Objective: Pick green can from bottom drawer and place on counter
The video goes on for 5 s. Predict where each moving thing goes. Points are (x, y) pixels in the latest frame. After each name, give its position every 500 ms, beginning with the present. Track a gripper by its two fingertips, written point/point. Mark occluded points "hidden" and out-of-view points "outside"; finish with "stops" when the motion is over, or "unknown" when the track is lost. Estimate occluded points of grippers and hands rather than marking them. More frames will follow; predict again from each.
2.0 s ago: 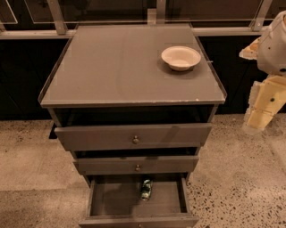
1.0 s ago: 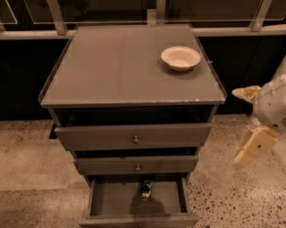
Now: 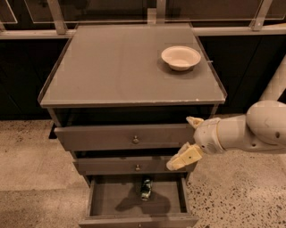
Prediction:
white gripper with cream fingers: (169, 167)/(188, 118) (169, 169)/(189, 121) (166, 180)/(188, 132) (162, 197)/(187, 154) (159, 207)/(184, 170) (156, 210)/(184, 177) (151, 214)/(183, 189) (149, 216)/(181, 193) (147, 216)/(179, 196) (141, 212)/(172, 194) (135, 205)/(164, 191)

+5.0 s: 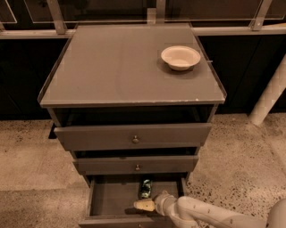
green can: (146, 189) (146, 189) (146, 189) (146, 189) (146, 189) (146, 189) (146, 189) (145, 187) (146, 186) (149, 186) (151, 185)
white gripper with cream fingers: (135, 205)/(164, 191) (133, 204)/(162, 190) (130, 204)/(160, 189) (129, 202)/(158, 187) (130, 198)/(158, 183) (131, 195)/(157, 181) (133, 193)/(155, 181) (137, 190)/(152, 182) (141, 189)/(153, 182) (144, 190)/(156, 183) (147, 190)/(159, 183)

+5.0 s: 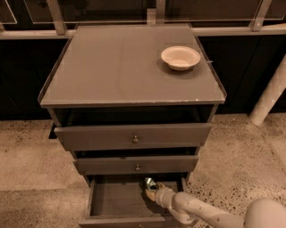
green can: (151, 185) (155, 190) (156, 194) (156, 192) (154, 185) (152, 179) (152, 178) (151, 180) (151, 184) (155, 177) (158, 173)
white gripper with cream fingers: (147, 190)/(159, 183) (152, 197)/(163, 188) (154, 202)/(164, 191) (153, 200)/(163, 189) (151, 194)/(160, 180) (149, 189)/(157, 173) (149, 187)/(157, 171) (148, 190)/(157, 173) (147, 196)/(157, 176) (152, 190)/(162, 167) (155, 187)/(165, 163)

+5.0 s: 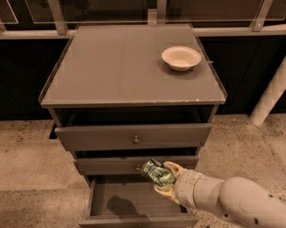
green can: (158, 173) (168, 156) (176, 135) (163, 116) (149, 97) (133, 86) (121, 82) (120, 84) (124, 84) stops
white gripper with cream fingers: (155, 187)/(165, 163) (164, 170)/(173, 144) (172, 151)/(179, 122) (160, 132)/(164, 103) (148, 113)/(150, 83) (134, 101)/(133, 72) (123, 97)/(122, 70) (121, 97)/(122, 73) (123, 96)/(127, 73) (124, 96)/(127, 73) (125, 104)/(130, 70)

